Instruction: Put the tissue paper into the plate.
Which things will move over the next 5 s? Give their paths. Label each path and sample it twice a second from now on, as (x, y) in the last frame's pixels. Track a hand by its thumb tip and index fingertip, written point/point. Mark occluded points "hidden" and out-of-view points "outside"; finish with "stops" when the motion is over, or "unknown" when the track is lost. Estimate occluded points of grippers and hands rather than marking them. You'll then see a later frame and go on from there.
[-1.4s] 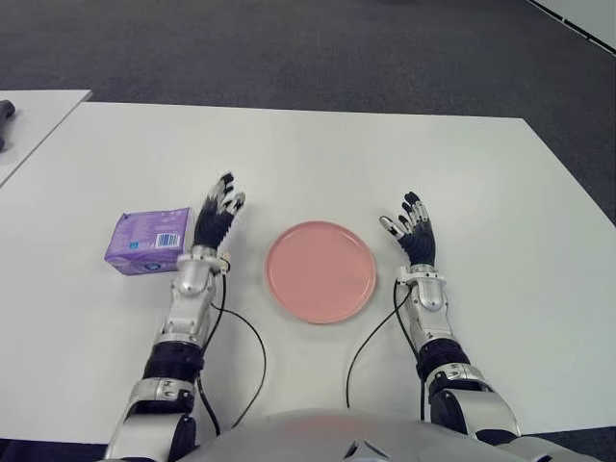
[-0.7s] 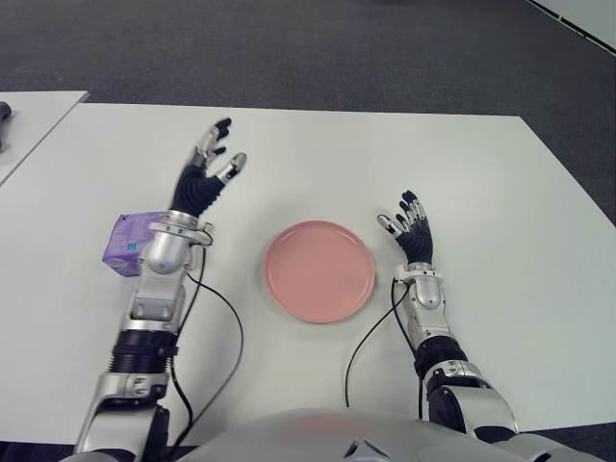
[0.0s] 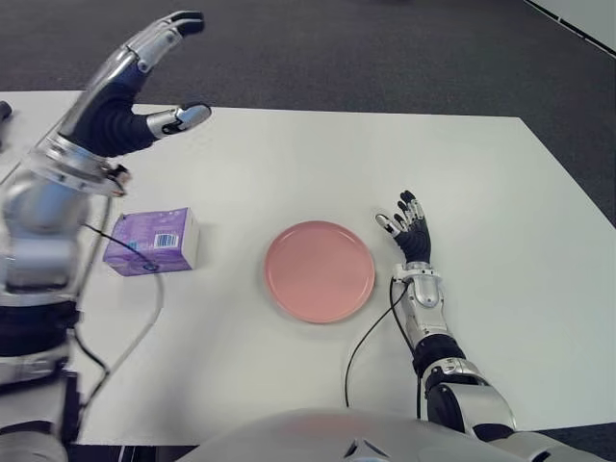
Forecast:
purple tissue pack: (153, 241) (153, 241) (153, 241) (153, 241) (153, 241) (153, 241) (153, 241) (153, 241) (155, 238) (164, 228) (169, 222)
left robot hand: (209, 110)/(202, 23) (193, 149)/(190, 78) (178, 189)/(177, 134) (170, 219)/(173, 173) (170, 231)/(176, 186) (171, 234)/(179, 190) (170, 243)/(178, 200) (166, 251)/(171, 209) (166, 257)/(167, 214) (176, 250)/(177, 205) (177, 244)/(178, 198)

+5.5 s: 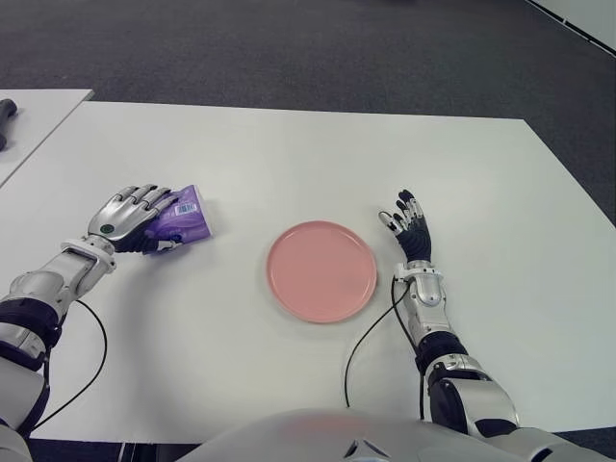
purple tissue pack: (170, 220) (170, 219) (172, 218) (179, 213) (193, 211) (204, 206) (211, 154) (267, 111) (308, 150) (312, 194) (309, 236)
left robot hand: (180, 244)/(178, 196) (180, 244)/(179, 195) (183, 245)/(180, 195) (191, 236)/(183, 194) (206, 231)/(196, 192) (218, 224)/(207, 185) (227, 175)/(209, 128) (282, 146)/(260, 79) (318, 184)/(310, 118) (319, 222)/(323, 166) (313, 257)/(327, 211)

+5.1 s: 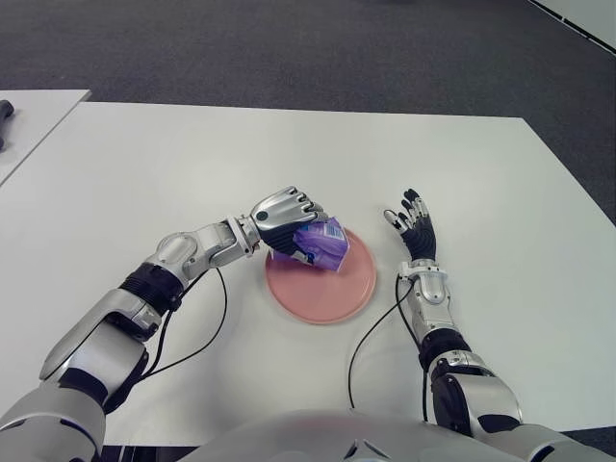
purple tissue pack: (309, 242) (312, 248) (315, 258) (318, 266) (318, 266) (317, 266) (316, 264) (314, 254) (314, 256) (311, 276) (312, 273)
left robot hand: (312, 262)/(327, 218) (315, 268)/(331, 222) (318, 278)/(337, 227) (323, 286)/(347, 230) (326, 286)/(352, 228) (325, 287)/(351, 229) (323, 285)/(349, 227) (320, 268)/(341, 209) (323, 247)/(338, 187) (325, 234)/(337, 173) (324, 227)/(334, 164)

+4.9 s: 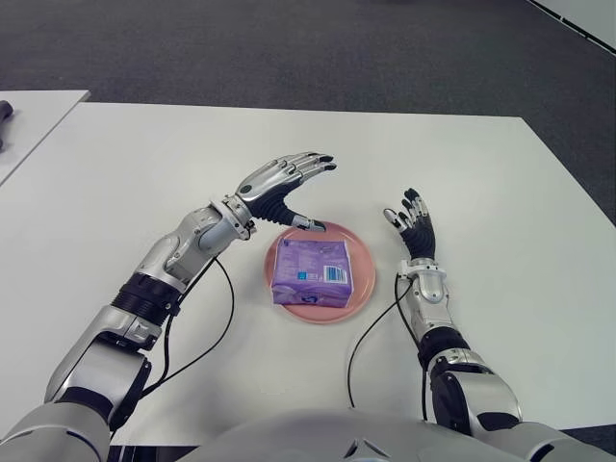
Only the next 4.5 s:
left robot hand: (324, 229)/(335, 167) (321, 217)/(327, 151) (283, 160)/(265, 123) (253, 157)/(232, 135) (249, 172)/(228, 154) (251, 194)/(233, 178) (254, 206)/(237, 188) (256, 208)/(240, 188) stops

